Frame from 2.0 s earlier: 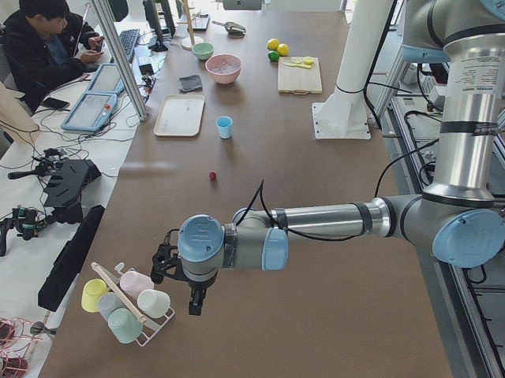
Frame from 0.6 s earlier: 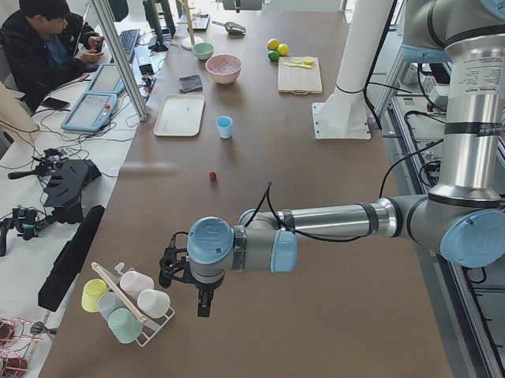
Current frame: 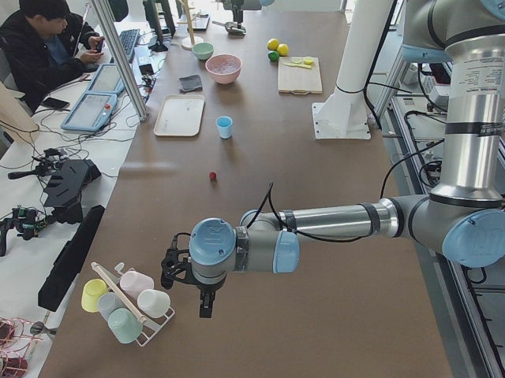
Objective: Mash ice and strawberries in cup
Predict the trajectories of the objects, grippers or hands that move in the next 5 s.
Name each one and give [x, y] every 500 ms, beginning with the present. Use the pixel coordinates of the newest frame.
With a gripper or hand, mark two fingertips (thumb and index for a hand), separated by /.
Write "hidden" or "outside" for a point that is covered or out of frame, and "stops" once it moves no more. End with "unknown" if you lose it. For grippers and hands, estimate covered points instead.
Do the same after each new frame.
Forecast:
robot's right gripper: [239, 30]/[235, 23] [238, 52]/[232, 44] [234, 59]/[226, 51] [233, 64]/[224, 56] [232, 66]/[223, 59] [227, 69]/[217, 62] [226, 73]/[218, 67] [227, 74]/[220, 69] [227, 74]/[222, 71] [226, 74]/[224, 72] [224, 70]/[222, 68]

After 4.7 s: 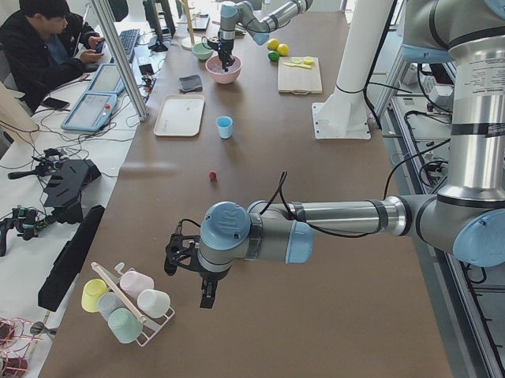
clear ice cube: [226, 70] [226, 80] [227, 90] [228, 100] [227, 110] hidden hidden hidden hidden hidden hidden
robot's left gripper: [206, 299]/[211, 265] [206, 298]/[211, 264] [206, 299]/[211, 265] [206, 299]/[211, 266] [210, 302]/[214, 268] [212, 303]/[217, 269] stops
robot's right gripper: [226, 73]/[224, 71] [223, 68]/[221, 66] [227, 82]/[226, 80] [229, 100]/[227, 98] [226, 113]/[225, 110] [225, 117]/[224, 115] [225, 119]/[224, 116] [233, 112]/[228, 103] [232, 86]/[226, 78] [232, 72]/[226, 64] [230, 71]/[224, 63]

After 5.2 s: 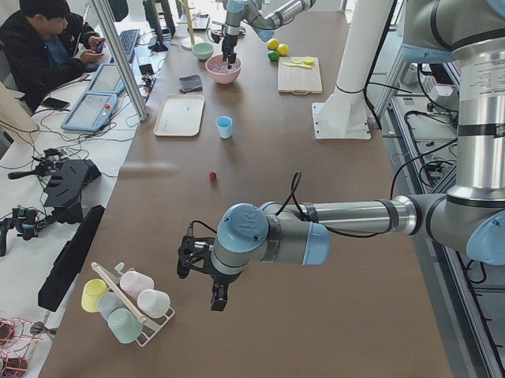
hand on the left: [95, 51]/[104, 54] [95, 51]/[104, 54] [95, 52]/[104, 54] [95, 52]/[103, 54] [95, 52]/[103, 54] [95, 52]/[103, 54] [95, 52]/[103, 54] [96, 52]/[103, 54] [95, 51]/[101, 54] [91, 49]/[97, 55] [88, 47]/[93, 55]

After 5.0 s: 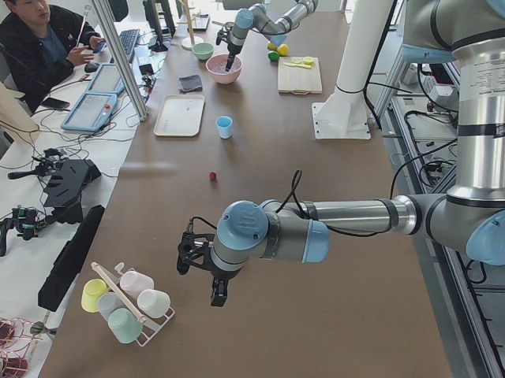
clear ice cube: [226, 71] [226, 71] [226, 71] [226, 71] [226, 71] [226, 71] [225, 78] [223, 85] [222, 98] [220, 114] hidden
hand on the left: [88, 47]/[93, 55] [77, 58]/[81, 65] [65, 68]/[69, 74] [54, 79]/[57, 84] [73, 65]/[78, 70] [93, 49]/[101, 55] stops
robot's right gripper: [227, 73]/[229, 63] [226, 72]/[228, 66] [224, 73]/[227, 68] [226, 74]/[228, 69] [227, 74]/[229, 71] [226, 73]/[228, 69] [222, 70]/[223, 66] [218, 82]/[219, 79] [218, 106]/[220, 103] [217, 118]/[218, 115] [219, 120]/[221, 114]

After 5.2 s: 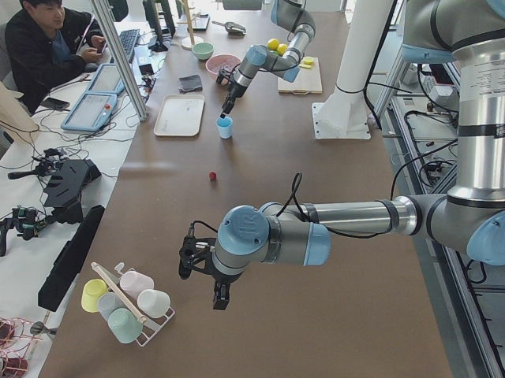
clear ice cube: hidden hidden hidden [228, 71] [228, 71] [228, 71] [228, 71] [227, 70] [225, 69] [223, 77] [222, 84]
robot's right gripper: [221, 118]/[222, 111] [222, 94]/[222, 85] [223, 75]/[222, 66] [224, 68]/[221, 59] [226, 73]/[223, 64] [227, 74]/[225, 67] [228, 74]/[226, 69] [227, 74]/[226, 70] [224, 67]/[223, 64] [223, 65]/[222, 62] [222, 79]/[222, 76]

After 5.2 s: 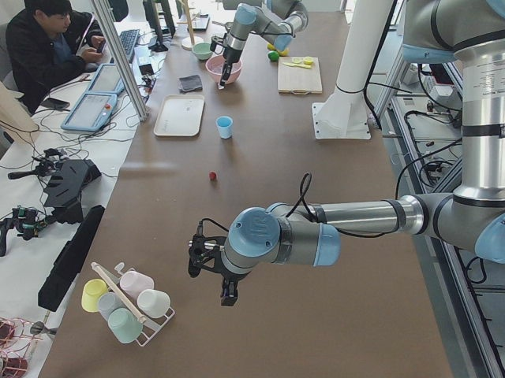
robot's left gripper: [225, 295]/[228, 261] [223, 294]/[227, 260] [223, 294]/[226, 260] [222, 294]/[225, 260] [221, 292]/[224, 258] [207, 271]/[211, 240] [194, 236]/[194, 209] [178, 207]/[175, 183] [181, 176]/[179, 156] [195, 174]/[195, 156] [207, 175]/[209, 159]
robot's right gripper: [221, 87]/[221, 85] [218, 111]/[218, 108] [221, 117]/[221, 114] [222, 116]/[222, 107] [222, 92]/[220, 83] [218, 63]/[214, 55] [214, 35]/[211, 28] [220, 6]/[216, 0] [240, 1]/outside [244, 3]/outside [246, 5]/outside

